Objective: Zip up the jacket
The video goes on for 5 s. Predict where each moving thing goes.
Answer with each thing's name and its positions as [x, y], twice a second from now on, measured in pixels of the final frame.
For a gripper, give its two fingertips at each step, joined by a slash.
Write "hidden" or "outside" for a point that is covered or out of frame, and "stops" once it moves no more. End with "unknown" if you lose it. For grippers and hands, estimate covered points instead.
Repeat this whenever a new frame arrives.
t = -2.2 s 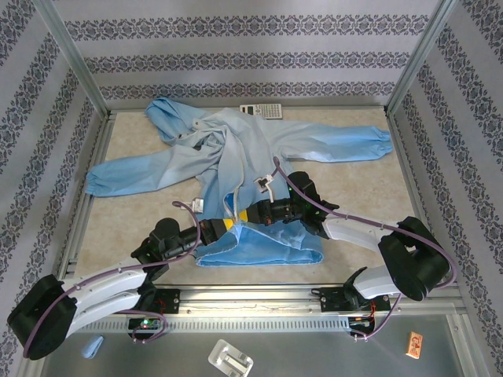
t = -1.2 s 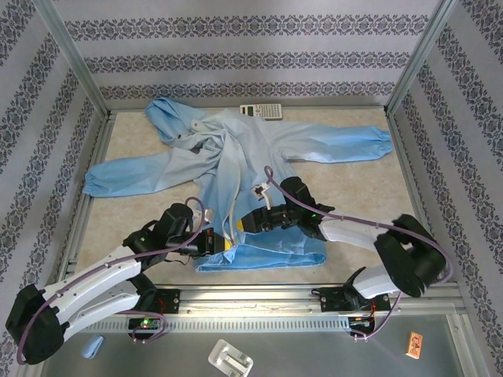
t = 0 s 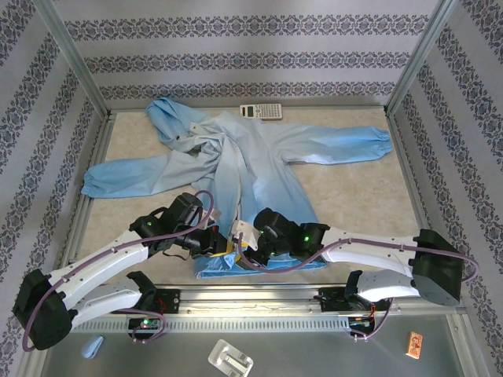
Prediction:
robot's left gripper: [229, 251]/[229, 251] [229, 251]/[230, 251] [228, 253]/[228, 253] [227, 253]/[227, 253] [226, 255]/[226, 255] [226, 255]/[227, 255] [227, 255]/[227, 255] [226, 254]/[226, 254] [225, 255]/[225, 255] [212, 250]/[222, 249] [216, 255]/[224, 252]
robot's right gripper: [236, 259]/[240, 246] [234, 253]/[236, 247] [234, 254]/[236, 248] [234, 253]/[235, 249] [234, 255]/[235, 249] [235, 255]/[236, 251] [233, 253]/[235, 247] [234, 248]/[234, 247] [233, 246]/[233, 246] [229, 247]/[229, 247] [228, 250]/[228, 250]

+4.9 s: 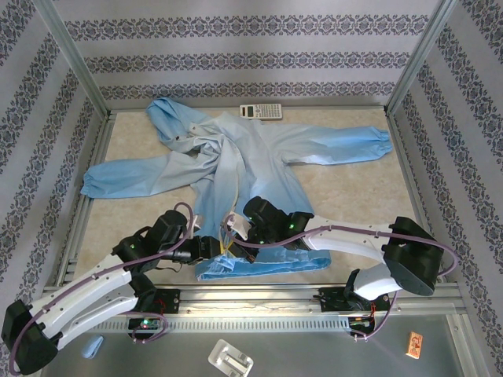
robot's left gripper: [214, 254]/[223, 251] [221, 255]/[226, 253] [222, 252]/[222, 252] [222, 251]/[222, 251] [222, 252]/[222, 252] [221, 254]/[221, 254] [219, 256]/[219, 256] [218, 255]/[218, 255] [218, 256]/[218, 256] [217, 261]/[217, 261] [216, 261]/[216, 261]
robot's right gripper: [228, 250]/[228, 250] [228, 249]/[228, 249] [227, 245]/[227, 245] [228, 239]/[228, 239] [231, 230]/[231, 230] [233, 215]/[233, 215] [233, 207]/[233, 206] [232, 201]/[233, 201] [237, 190]/[237, 190] [244, 176]/[244, 176] [236, 178]/[236, 178]

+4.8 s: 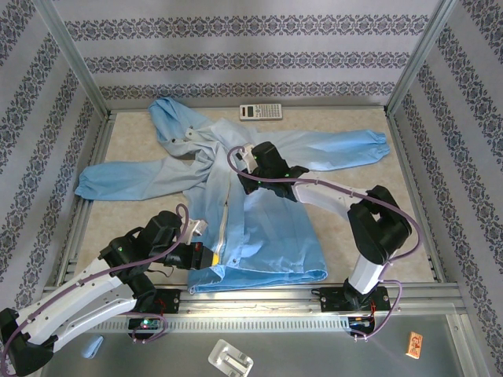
robot's left gripper: [216, 261]/[217, 261] [214, 271]/[214, 271] [215, 275]/[215, 275] [211, 267]/[219, 266] [209, 243]/[219, 240] [220, 223]/[229, 219] [231, 220]/[232, 219] [228, 210]/[228, 210] [229, 206]/[230, 206] stops
robot's right gripper: [241, 175]/[241, 175] [229, 196]/[230, 196] [228, 221]/[232, 220] [226, 226]/[234, 224] [235, 205]/[244, 205] [237, 213]/[244, 213] [239, 215]/[243, 215] [244, 214]/[246, 214] [236, 195]/[240, 195] [229, 194]/[233, 195] [231, 195]/[234, 196]

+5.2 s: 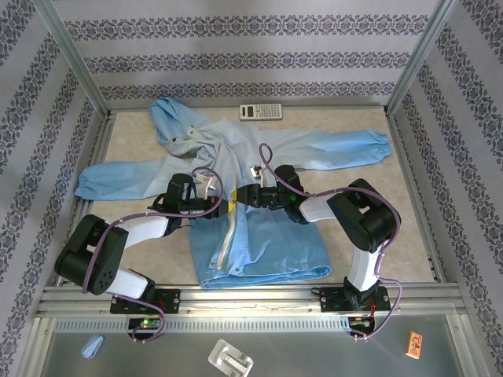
blue and white hooded jacket: [235, 191] [235, 191] [235, 191] [235, 191] [235, 191] [235, 190] [237, 188] [244, 185] [254, 185] [241, 182] [230, 184]
robot's left gripper: [232, 206]/[232, 206] [233, 206]/[233, 206] [234, 206]/[234, 206] [215, 207]/[222, 208] [200, 253]/[213, 252] [214, 264]/[224, 263] [220, 251]/[221, 251] [275, 186]/[275, 186] [238, 197]/[239, 197] [161, 178]/[162, 178] [147, 186]/[148, 186]
robot's right gripper: [232, 196]/[234, 197] [233, 198]/[235, 199] [235, 199]/[235, 199] [235, 199]/[235, 199] [234, 200]/[234, 200] [234, 200]/[234, 200] [230, 191]/[230, 191] [279, 163]/[279, 163] [264, 173]/[264, 173] [204, 146]/[204, 146] [184, 135]/[184, 135]

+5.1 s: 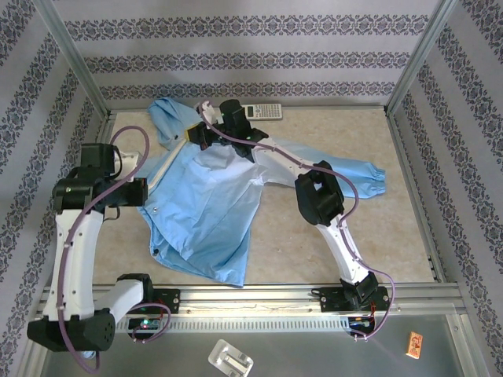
blue and white hooded jacket: [227, 185] [225, 183] [223, 182] [221, 186] [234, 186] [254, 187] [264, 194] [267, 196] [269, 193] [271, 191] [274, 195]
robot's left gripper: [144, 192]/[144, 192] [145, 196]/[145, 196] [135, 194]/[136, 194] [125, 190]/[126, 190] [139, 165]/[140, 165] [175, 145]/[176, 145] [170, 175]/[170, 175] [158, 201]/[159, 201] [156, 201]/[156, 201] [169, 157]/[169, 157] [174, 184]/[174, 185]
robot's right gripper: [187, 132]/[187, 132] [204, 131]/[204, 131] [215, 104]/[215, 104] [237, 113]/[237, 113] [269, 115]/[269, 115] [312, 115]/[312, 115] [295, 136]/[296, 136] [281, 137]/[281, 137] [299, 111]/[300, 110] [342, 106]/[342, 106] [319, 153]/[319, 153]

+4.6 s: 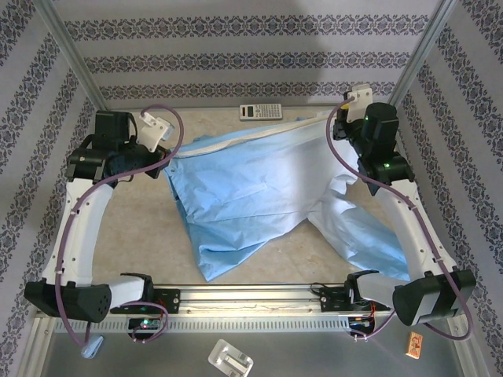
blue and white hooded jacket: [271, 190] [275, 196] stops
robot's left gripper: [170, 154]/[170, 155] [172, 189]/[173, 190] [167, 198]/[168, 198] [160, 196]/[160, 197] [155, 184]/[156, 185] [149, 176]/[150, 176] [131, 165]/[151, 173] [119, 153]/[152, 162] [135, 172]/[166, 177] [145, 180]/[173, 184] [152, 179]/[178, 182]
robot's right gripper: [344, 107]/[344, 107] [315, 160]/[315, 160] [324, 145]/[324, 145] [339, 134]/[340, 134] [340, 133]/[340, 133] [342, 126]/[342, 126] [340, 119]/[354, 120] [347, 123]/[374, 125] [340, 165]/[369, 168] [332, 179]/[360, 180] [331, 170]/[357, 171]

